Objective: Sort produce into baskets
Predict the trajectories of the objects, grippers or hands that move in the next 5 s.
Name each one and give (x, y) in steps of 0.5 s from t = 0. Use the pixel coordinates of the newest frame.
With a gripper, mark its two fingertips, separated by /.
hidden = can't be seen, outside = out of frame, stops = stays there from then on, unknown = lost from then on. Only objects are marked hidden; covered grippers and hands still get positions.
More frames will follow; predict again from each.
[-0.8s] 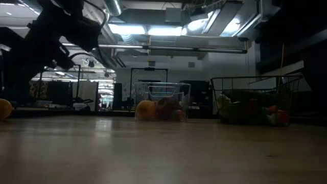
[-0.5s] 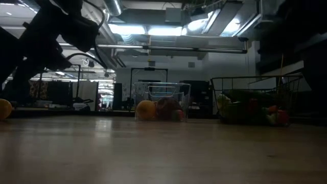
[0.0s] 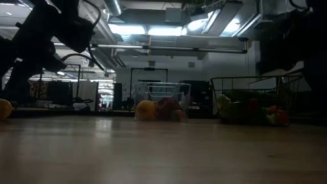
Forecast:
yellow lemon: (1, 109) (1, 109) (1, 109) (1, 109) (25, 104) (89, 80) (157, 58) (168, 68) (170, 85) (171, 102) (171, 109)
robot's left gripper: (6, 90)/outside (4, 95)/outside outside outside (21, 105)/(8, 105) (86, 83)/(80, 79) (160, 56)/(162, 50) (165, 67)/(169, 65) (161, 68)/(168, 66) (144, 37)/(147, 30) (105, 29)/(101, 17)
robot's right gripper: (262, 55)/(257, 65) (264, 63)/(258, 73) (264, 64)/(259, 73) (264, 64)/(259, 73) (264, 64)/(259, 73) (271, 43)/(261, 56) (264, 53)/(256, 64) stops

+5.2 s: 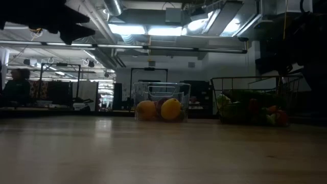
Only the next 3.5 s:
robot's left gripper: (96, 32)/(90, 20) (89, 35)/(82, 26) (89, 39)/(80, 30) (89, 49)/(80, 40) stops
robot's right gripper: (265, 52)/(256, 64) (265, 52)/(255, 64) (264, 54)/(255, 65) (264, 55)/(255, 64) (264, 55)/(255, 64) (264, 54)/(255, 64) (264, 54)/(255, 64) (269, 47)/(256, 57)

